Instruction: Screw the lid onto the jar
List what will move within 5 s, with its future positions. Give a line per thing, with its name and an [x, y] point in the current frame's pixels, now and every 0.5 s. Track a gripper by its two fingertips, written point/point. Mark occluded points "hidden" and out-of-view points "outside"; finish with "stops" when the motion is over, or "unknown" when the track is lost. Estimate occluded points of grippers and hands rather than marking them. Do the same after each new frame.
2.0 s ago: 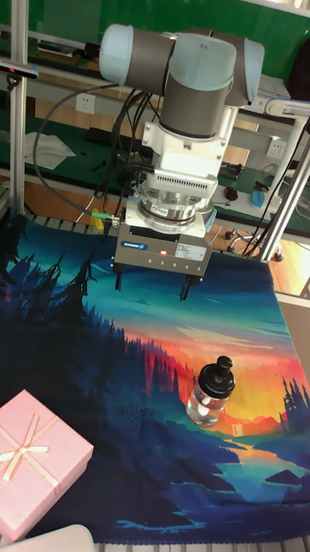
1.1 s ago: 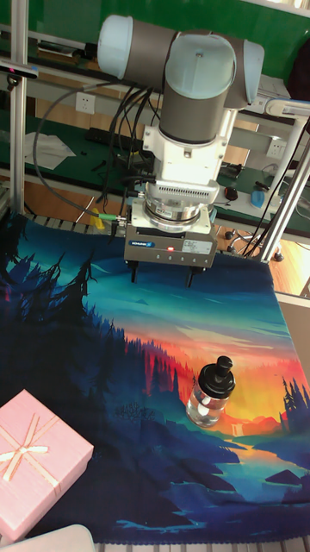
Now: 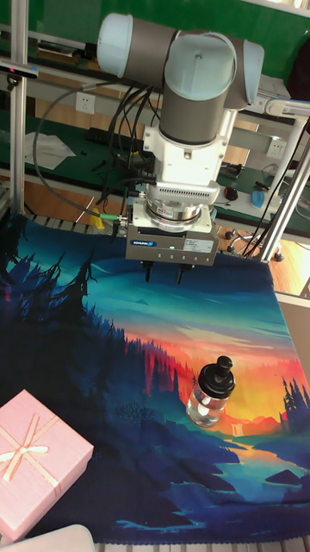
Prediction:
robot gripper: [147, 281]/[178, 284] [157, 284]/[166, 284] [157, 286]/[165, 286] [156, 287]/[164, 288] [155, 288]/[162, 289] [153, 288]/[161, 289] [152, 288]/[161, 289] [148, 287]/[164, 288] stops

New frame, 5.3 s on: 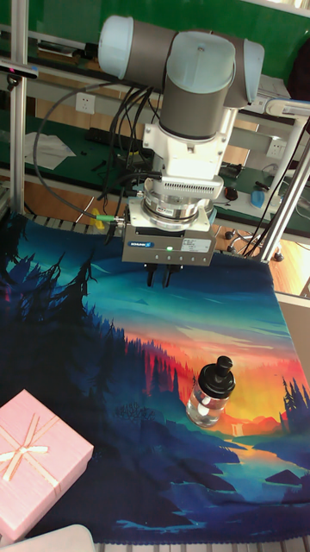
robot gripper: [149, 286]/[165, 287] [148, 285]/[168, 287] [146, 285]/[171, 286] [145, 284]/[171, 285] [146, 283]/[167, 285] [148, 284]/[163, 284] [151, 284]/[160, 284] [153, 287]/[161, 288] [156, 291]/[163, 292] [158, 296]/[165, 296] [156, 293]/[163, 293]

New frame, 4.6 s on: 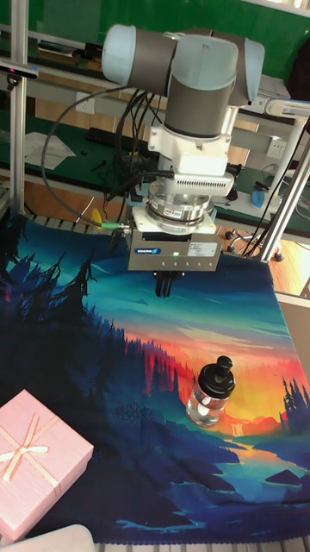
robot gripper: [158, 296]/[165, 297] [155, 292]/[162, 292] [152, 287]/[159, 288] [157, 295]/[163, 295] [167, 312]/[173, 312] [177, 328]/[183, 328] [177, 337]/[183, 337] [175, 345]/[181, 344] [177, 350]/[184, 349] [187, 352]/[194, 351] [197, 354]/[203, 353]

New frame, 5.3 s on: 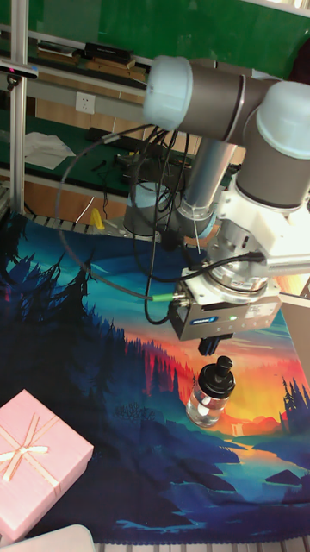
robot gripper: [203, 355]/[209, 354] [211, 360]/[218, 359] [218, 365]/[227, 363] [215, 365]/[233, 359] [210, 363]/[238, 355] [211, 360]/[238, 353] [213, 357]/[238, 351] [213, 354]/[237, 348] [212, 350]/[235, 345] [211, 354]/[234, 348] [210, 360]/[234, 354]

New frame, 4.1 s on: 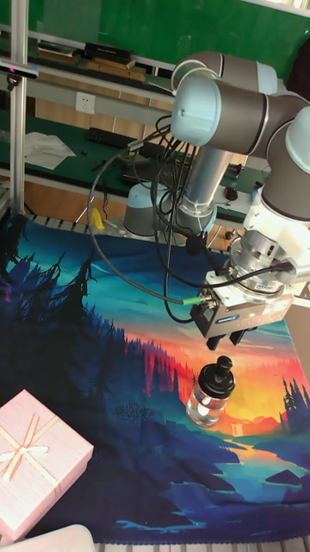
robot gripper: [211, 349]/[234, 344] [210, 355]/[234, 349] [209, 361]/[234, 355] [209, 365]/[234, 359] [212, 367]/[237, 361] [215, 369]/[240, 363] [217, 371]/[242, 366] [217, 374]/[242, 369] [218, 377]/[242, 372] [217, 376]/[242, 370] [216, 371]/[242, 366]

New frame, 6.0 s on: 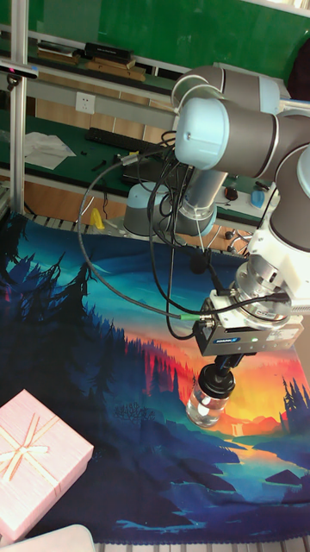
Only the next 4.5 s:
robot gripper: [218, 369]/[232, 367] [219, 368]/[238, 366] [220, 368]/[244, 365] [220, 368]/[245, 364] [219, 367]/[240, 365] [217, 367]/[235, 365] [214, 369]/[235, 365] stops

